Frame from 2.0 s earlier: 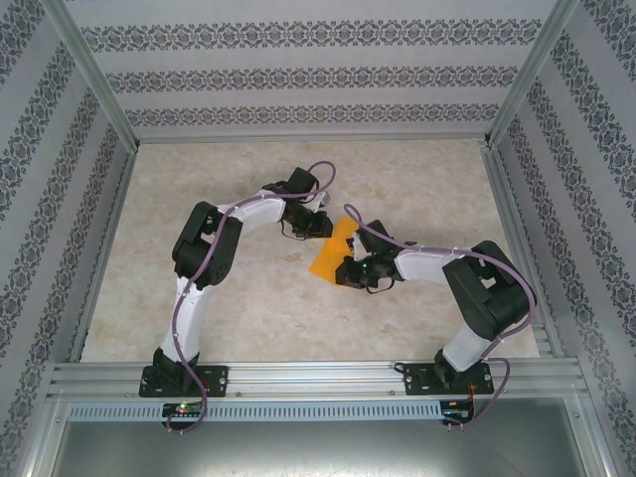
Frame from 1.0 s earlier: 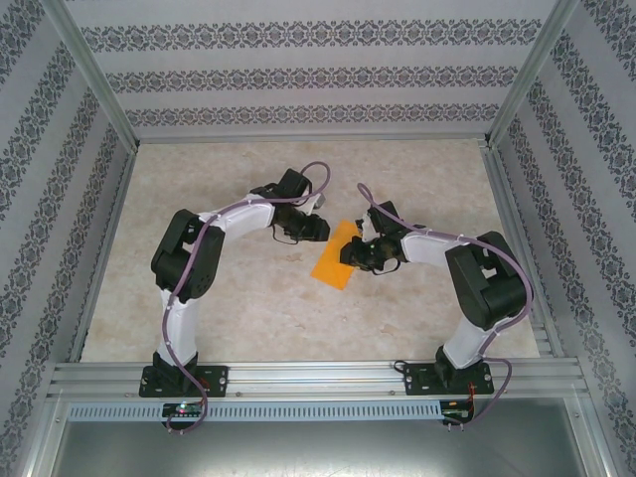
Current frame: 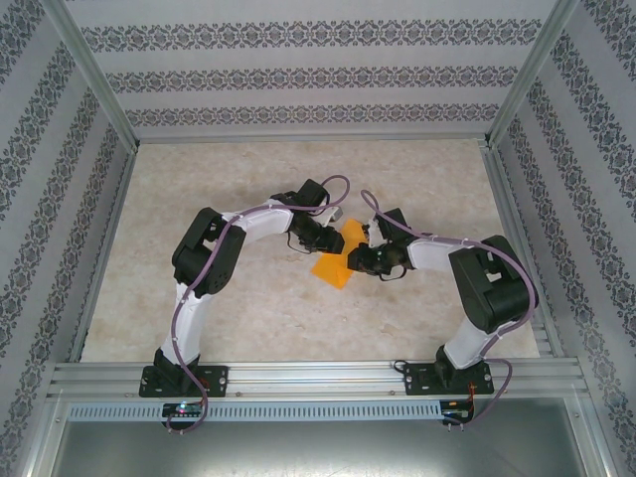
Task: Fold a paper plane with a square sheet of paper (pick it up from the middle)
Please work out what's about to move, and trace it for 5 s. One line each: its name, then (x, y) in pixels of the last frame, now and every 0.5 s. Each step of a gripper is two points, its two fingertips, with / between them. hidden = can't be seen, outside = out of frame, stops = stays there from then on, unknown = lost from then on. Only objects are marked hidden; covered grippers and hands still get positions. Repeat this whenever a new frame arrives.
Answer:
orange paper sheet: (341, 253) (341, 253) (341, 253) (340, 253) (338, 248) (333, 234) (333, 228) (333, 222) stops
robot's left gripper: (331, 252)/(340, 253) (332, 252)/(341, 253) (331, 244)/(343, 246) (319, 240)/(335, 241) (306, 242)/(324, 237) (315, 224)/(328, 215) (321, 221)/(331, 210) (325, 218)/(333, 208) (326, 221)/(332, 216) (328, 223)/(330, 221) (329, 222)/(329, 221)
robot's right gripper: (348, 266)/(353, 267) (352, 263)/(358, 264) (350, 257)/(359, 259) (338, 255)/(344, 258) (335, 254)/(335, 254) (332, 233)/(332, 233) (332, 225)/(332, 225) (332, 223)/(332, 223) (333, 224)/(333, 224) (333, 224)/(333, 224) (337, 229)/(342, 233)

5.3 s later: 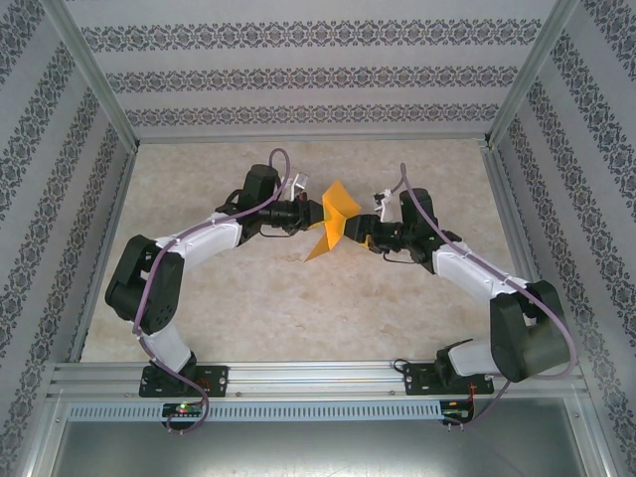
orange paper sheet: (334, 220) (331, 221) (334, 217) (335, 213) (335, 212) (351, 220) (370, 230) (390, 240) (365, 251) (351, 253) (343, 254)
robot's left gripper: (330, 218)/(330, 218) (330, 215)/(331, 215) (331, 213)/(331, 213) (331, 211)/(331, 211) (330, 215)/(330, 215) (328, 218)/(330, 217) (320, 225)/(331, 219) (302, 231)/(318, 224) (285, 259)/(302, 251) (274, 266)/(292, 258) (282, 262)/(299, 255)
robot's right gripper: (340, 230)/(350, 236) (334, 221)/(340, 231) (336, 223)/(341, 236) (332, 222)/(336, 235) (334, 223)/(336, 231) (336, 228)/(337, 232) (353, 239)/(353, 239) (398, 253)/(399, 253) (363, 262)/(368, 260) (327, 269)/(337, 267) (332, 258)/(347, 259)

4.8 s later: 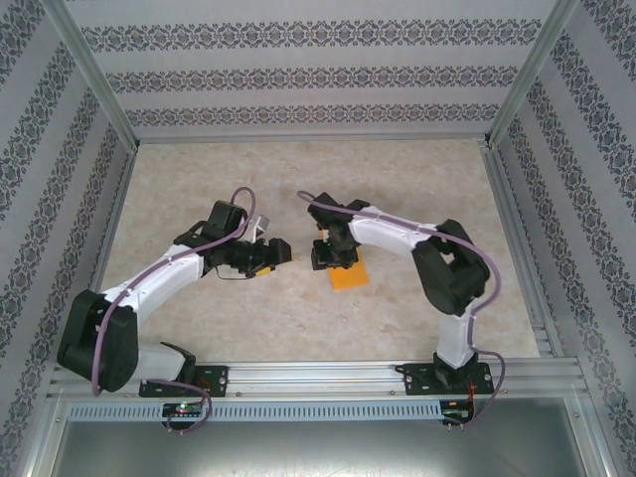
robot's left gripper: (275, 267)/(293, 259) (311, 251)/(322, 248) (332, 256)/(338, 255) (327, 261)/(333, 261) stops
robot's right gripper: (321, 268)/(335, 267) (355, 261)/(369, 264) (363, 263)/(377, 268) (359, 261)/(373, 268) (354, 267)/(367, 273) (346, 262)/(356, 270) (343, 257)/(350, 264) (346, 263)/(351, 267) (352, 267)/(356, 271) (354, 270)/(355, 270) (344, 265)/(345, 265)

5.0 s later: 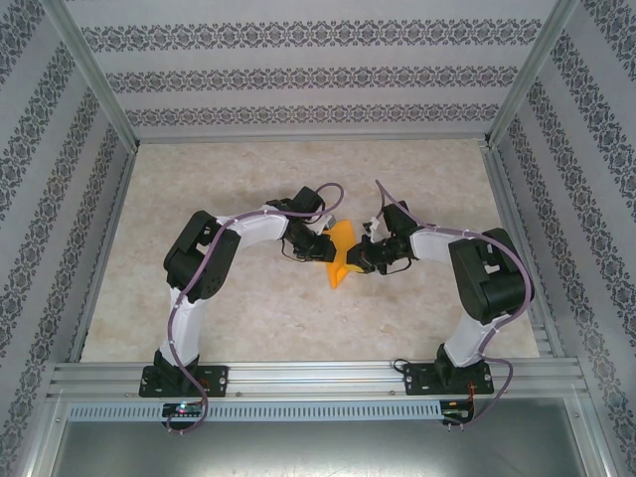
robot's left gripper: (327, 262)/(332, 262) (327, 263)/(333, 263) (324, 260)/(329, 260) (319, 258)/(323, 258) (319, 259)/(323, 258) (319, 259)/(323, 259) (319, 259)/(323, 259) (319, 259)/(323, 259) (319, 259)/(323, 259) (320, 250)/(324, 250) (325, 242)/(329, 242)
robot's right gripper: (344, 265)/(345, 266) (338, 265)/(339, 265) (338, 266)/(339, 267) (336, 265)/(337, 266) (332, 261)/(333, 262) stops

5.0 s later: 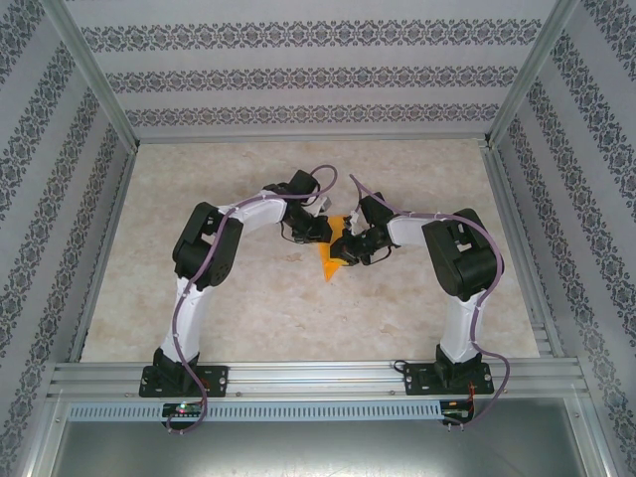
robot's left gripper: (325, 242)/(329, 242) (325, 242)/(328, 242) (324, 242)/(328, 242) (324, 242)/(328, 242) (324, 242)/(328, 242) (325, 242)/(328, 242) (325, 242)/(328, 242) (325, 242)/(328, 242) (325, 242)/(328, 242) (320, 239)/(325, 239) (311, 237)/(316, 236)

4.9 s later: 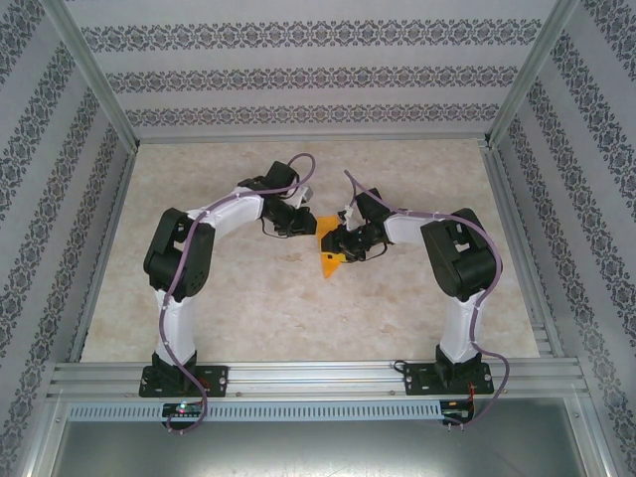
robot's left gripper: (310, 234)/(315, 234) (318, 243)/(322, 242) (322, 252)/(325, 251) stops
robot's right gripper: (321, 253)/(329, 257) (325, 255)/(328, 257) (327, 257)/(328, 258) (327, 257)/(329, 258) (328, 259)/(331, 260) (323, 266)/(325, 267) (323, 271)/(325, 272) (321, 275)/(323, 276) (321, 279)/(324, 280) (326, 284)/(328, 285) (332, 256)/(334, 257)

